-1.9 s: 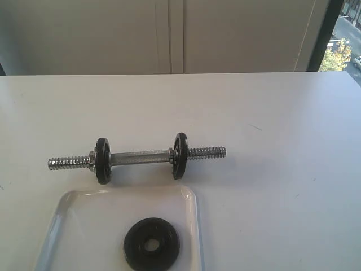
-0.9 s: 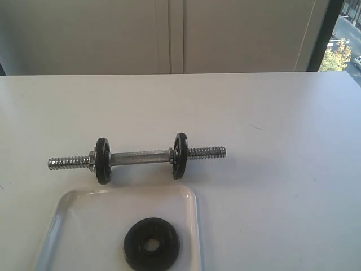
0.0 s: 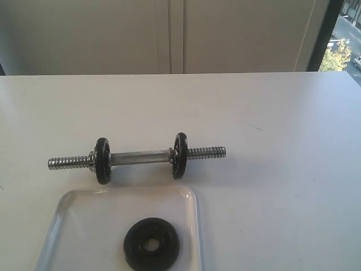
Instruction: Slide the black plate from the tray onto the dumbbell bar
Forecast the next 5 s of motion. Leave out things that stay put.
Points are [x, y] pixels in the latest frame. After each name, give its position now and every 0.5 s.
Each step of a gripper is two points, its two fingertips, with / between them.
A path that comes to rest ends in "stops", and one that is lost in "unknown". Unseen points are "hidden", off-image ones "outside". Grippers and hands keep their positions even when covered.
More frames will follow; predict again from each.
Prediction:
robot's left gripper: outside outside [106, 147]/[107, 149] [133, 139]/[134, 168] [135, 143]/[139, 171] [152, 146]/[155, 175] [153, 146]/[157, 173] [157, 147]/[162, 174] [160, 151]/[163, 168] [160, 152]/[163, 168] [159, 155]/[161, 172]

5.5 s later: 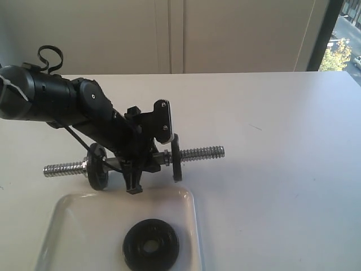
black weight plate: [151, 246] [151, 246] [151, 246] [151, 246] [151, 246] [151, 246] [151, 246] [151, 246] [151, 246] [151, 246] [159, 247]
robot's left gripper: [158, 152]/[161, 168] [158, 149]/[161, 165] [158, 149]/[161, 165] [158, 149]/[161, 165] [158, 149]/[161, 165] [158, 145]/[161, 161] stops
robot's right gripper: outside outside outside [267, 176]/[267, 176] [186, 188]/[187, 187] [147, 270]/[169, 213] [140, 257]/[167, 196] [144, 264]/[172, 206] outside/[165, 219] outside/[165, 227] outside/[169, 229]

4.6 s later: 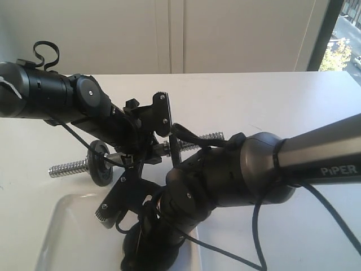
black weight plate: [151, 246] [161, 247] [204, 178] [226, 139] [240, 128] [237, 132] [228, 135] [217, 138] [216, 135] [215, 131] [206, 131]
robot's left gripper: [158, 143]/[161, 160] [158, 143]/[161, 160] [158, 143]/[161, 160] [158, 143]/[161, 160] [158, 143]/[161, 159] [158, 143]/[161, 159] [158, 143]/[161, 159] [156, 143]/[159, 159] [156, 140]/[160, 156] [156, 138]/[160, 154] [156, 136]/[161, 152]
robot's right gripper: outside/[166, 228] outside/[171, 230] [182, 198]/[217, 158] [204, 134]/[239, 117] [225, 121]/[242, 135] [225, 121]/[240, 139] [217, 124]/[232, 143] [204, 127]/[219, 147] [204, 124]/[218, 144] [203, 120]/[217, 141] [195, 119]/[209, 142]

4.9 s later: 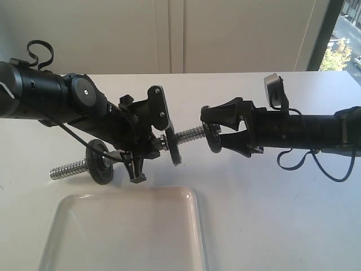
black weight plate: [211, 129] [188, 136] [182, 138] [179, 135] [180, 142] [180, 153] stops
chrome dumbbell bar with plates: [135, 151] [139, 152] [137, 152] [137, 150] [136, 154] [132, 161] [132, 161] [133, 161] [133, 158] [134, 156] [134, 155]
robot's left gripper: [156, 136]/[160, 152] [157, 136]/[162, 153] [157, 137]/[162, 153] [157, 133]/[162, 149] [157, 139]/[161, 155] [156, 149]/[161, 164] [157, 148]/[161, 163] [157, 151]/[162, 166] [157, 153]/[161, 169] [159, 147]/[164, 165] [159, 146]/[164, 164]
robot's right gripper: [199, 118]/[212, 140] [174, 126]/[190, 146] [164, 132]/[184, 152] [175, 127]/[192, 148] [209, 123]/[224, 148] [216, 125]/[227, 146] [220, 130]/[224, 138] [220, 129]/[224, 137] [220, 128]/[224, 136] [220, 127]/[224, 135] [222, 117]/[224, 120]

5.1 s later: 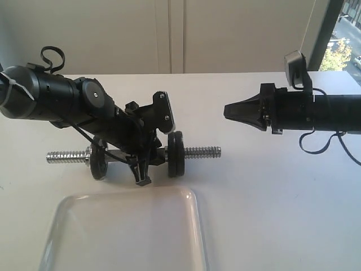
robot's left gripper: [159, 146]/[164, 164] [158, 145]/[165, 172] [157, 144]/[166, 175] [157, 144]/[166, 175] [157, 144]/[166, 175] [157, 144]/[166, 175] [156, 143]/[163, 174] [155, 143]/[160, 175] [151, 140]/[156, 172] [106, 127]/[116, 154] outside
robot's right gripper: [223, 112]/[224, 113] [233, 39]/[234, 39] outside outside outside outside [315, 5]/[315, 5] [315, 5]/[315, 5] [316, 5]/[316, 5] [314, 25]/[314, 25] outside

